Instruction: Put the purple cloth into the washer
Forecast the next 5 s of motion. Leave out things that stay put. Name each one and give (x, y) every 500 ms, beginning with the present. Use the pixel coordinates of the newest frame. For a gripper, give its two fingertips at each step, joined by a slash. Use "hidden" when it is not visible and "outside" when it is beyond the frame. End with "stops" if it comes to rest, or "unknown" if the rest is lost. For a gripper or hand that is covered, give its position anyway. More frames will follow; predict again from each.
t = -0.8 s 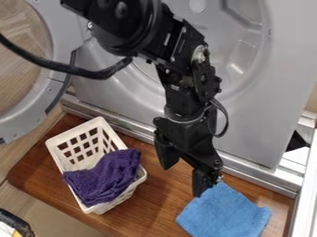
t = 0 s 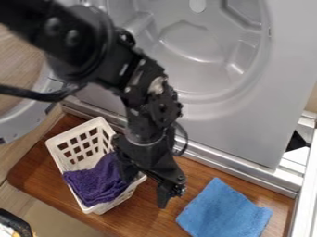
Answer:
purple cloth: (103, 177) (103, 177) (103, 178) (102, 184) (106, 177) (113, 166) (120, 155) (136, 132) (159, 101) (177, 77) (181, 80)
white plastic basket: (96, 165) (96, 165) (95, 165) (92, 167) (94, 166) (99, 164) (104, 162) (108, 160) (111, 157) (114, 155) (114, 155)
black robot gripper: (127, 181)/(161, 207) (110, 189)/(148, 213) (102, 192)/(134, 207) (110, 194)/(126, 201) (115, 179)/(127, 185) (118, 160)/(128, 164) (121, 140)/(129, 144) (137, 112)/(145, 115) (162, 78)/(170, 80) (184, 52)/(192, 55) (192, 62)/(201, 65)

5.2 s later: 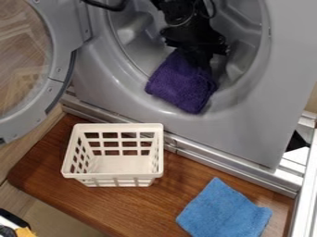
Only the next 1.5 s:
black robot gripper: (196, 66)/(204, 69) (186, 71)/(217, 80) (175, 76)/(210, 85) (160, 81)/(195, 86)

